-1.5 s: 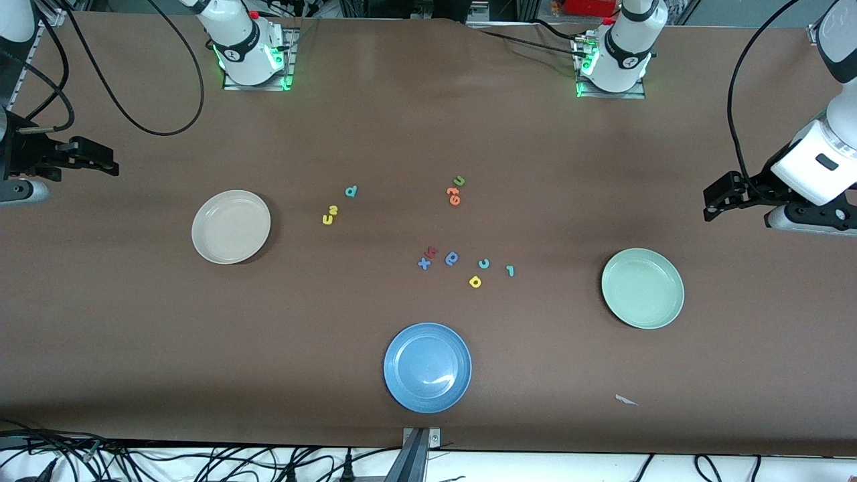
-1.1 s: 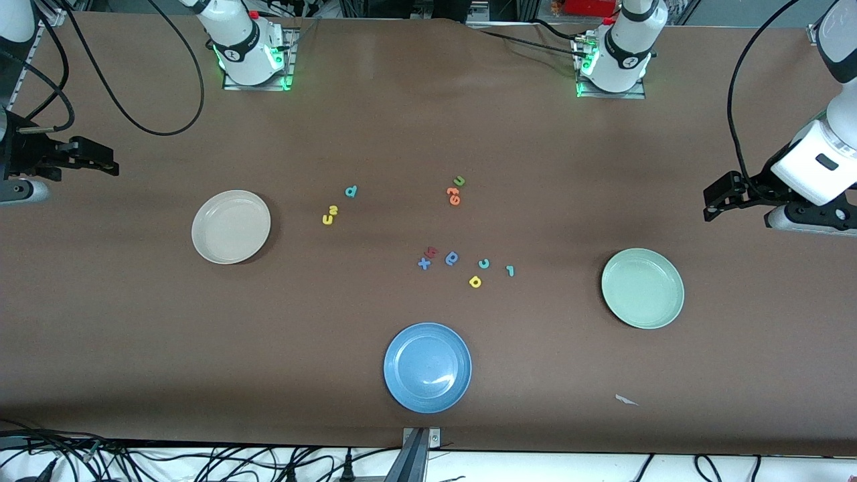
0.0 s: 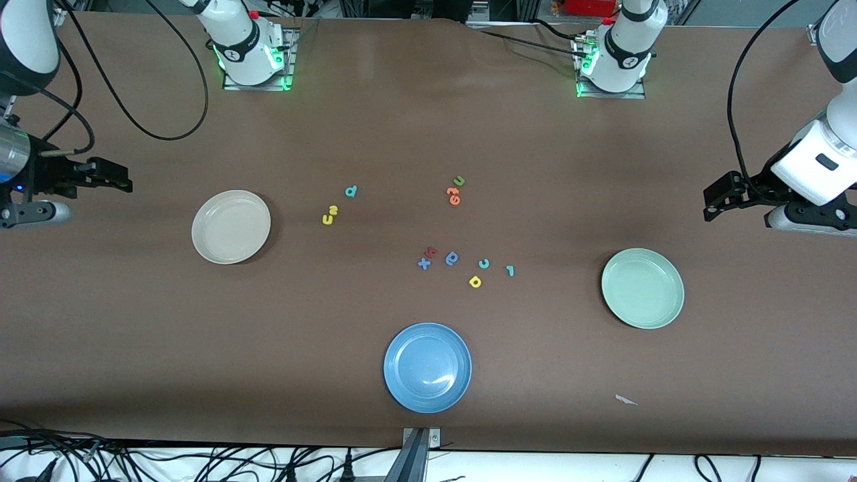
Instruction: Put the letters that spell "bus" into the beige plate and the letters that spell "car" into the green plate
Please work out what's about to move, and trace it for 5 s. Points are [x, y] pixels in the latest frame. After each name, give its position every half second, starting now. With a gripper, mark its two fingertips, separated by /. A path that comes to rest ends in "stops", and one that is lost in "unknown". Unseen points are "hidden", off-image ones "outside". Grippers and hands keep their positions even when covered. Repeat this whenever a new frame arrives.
robot's left gripper: [707, 216]/[763, 222] [707, 216]/[763, 222] [706, 216]/[763, 222] [694, 218]/[750, 225] [615, 242]/[660, 244] [519, 261]/[559, 261] [499, 270]/[535, 269] [500, 275]/[531, 273] [499, 268]/[524, 267] [502, 267]/[514, 266] [504, 267]/[510, 266]
robot's right gripper: [78, 192]/[128, 187] [113, 217]/[160, 210] [156, 222]/[202, 216] [220, 232]/[262, 230] [260, 230]/[298, 228] [285, 223]/[320, 222] [296, 223]/[331, 223] [306, 224]/[340, 222] [308, 224]/[341, 222] [313, 222]/[342, 218] [317, 222]/[339, 220]

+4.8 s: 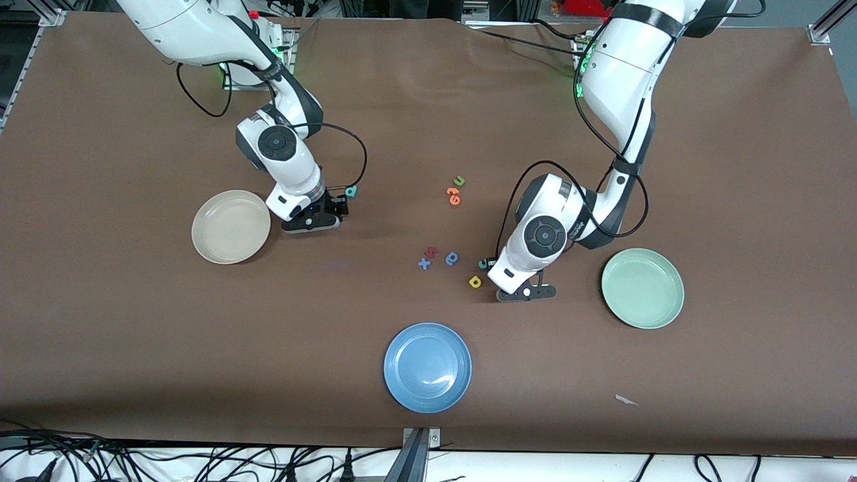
robot's left gripper: [504, 267]/[510, 266] [513, 273]/[520, 273] [589, 279]/[596, 280] [633, 278]/[650, 288] [562, 277]/[598, 282] [484, 269]/[519, 266] [470, 266]/[502, 261] [475, 266]/[494, 262] [479, 265]/[489, 263] [508, 274]/[518, 273] [594, 285]/[605, 287]
robot's right gripper: [316, 222]/[340, 219] [318, 223]/[339, 220] [321, 223]/[337, 221] [324, 223]/[333, 222] [304, 226]/[314, 224] [252, 237]/[262, 234] [228, 231]/[240, 227] [217, 231]/[253, 222] [261, 220]/[297, 214] [291, 215]/[326, 212] [309, 214]/[342, 211]

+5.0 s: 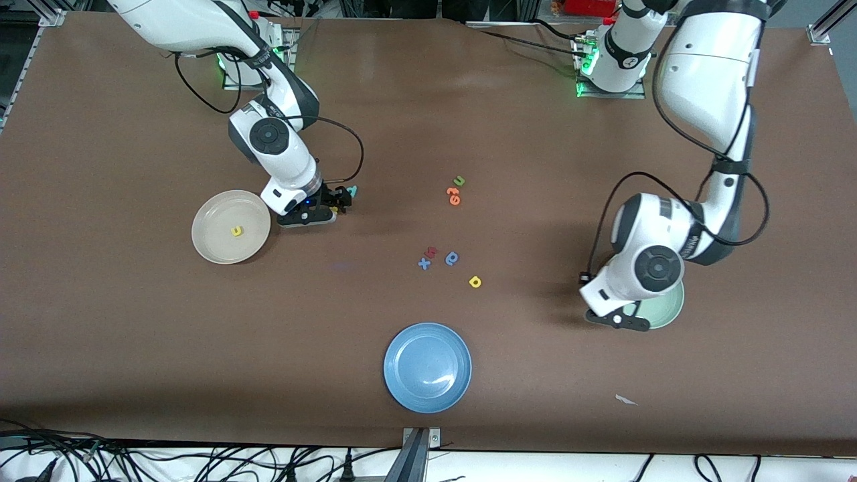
yellow letter s: [333, 210] hidden hidden hidden hidden hidden hidden hidden hidden hidden [252, 229]
robot's left gripper: [594, 285]/[605, 287] [641, 286]/[659, 296] [563, 288]/[600, 290] [490, 293]/[521, 278] [469, 297]/[495, 275] [467, 293]/[486, 275] [469, 290]/[482, 278] [469, 287]/[479, 279] [470, 286]/[478, 279] [471, 286]/[479, 280] [521, 289]/[531, 286]
robot's right gripper: [309, 214]/[342, 211] [316, 215]/[347, 211] [321, 215]/[343, 212] [328, 216]/[336, 214] [323, 216]/[330, 215] [279, 222]/[287, 220] [236, 229]/[245, 226] [234, 227]/[260, 221] [292, 211]/[318, 210] [320, 201]/[348, 201] [333, 195]/[360, 196]

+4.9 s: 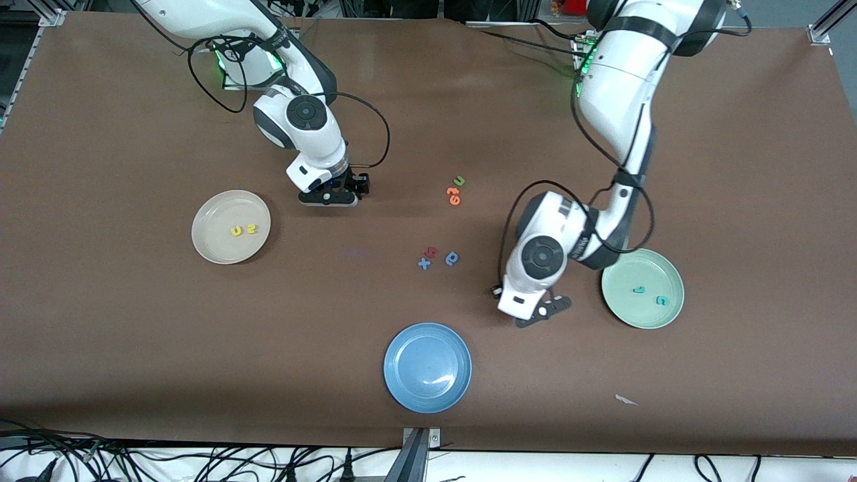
robot's left gripper: [509, 289]/[518, 284] [603, 290]/[614, 292] [648, 286]/[665, 295] [673, 293]/[717, 303] [695, 290]/[743, 291] [732, 262]/[788, 260] [740, 228]/[798, 226] [733, 214]/[789, 212] [722, 210]/[778, 209] stops
robot's right gripper: [332, 196]/[359, 197] [339, 190]/[365, 190] [339, 190]/[364, 189] [338, 193]/[362, 192] [345, 194]/[356, 194] [333, 197]/[343, 196] [269, 209]/[280, 207] [218, 217]/[236, 213] [215, 214]/[250, 209] [211, 211]/[249, 208] [184, 205]/[227, 200]

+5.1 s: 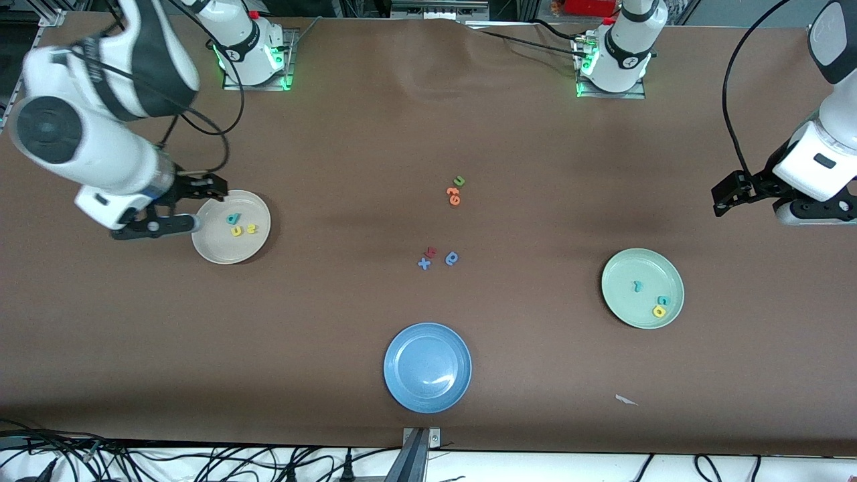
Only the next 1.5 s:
robot's right gripper: [174, 203]/[218, 197] [98, 195]/[145, 187] [79, 176]/[131, 167] [78, 176]/[130, 168]

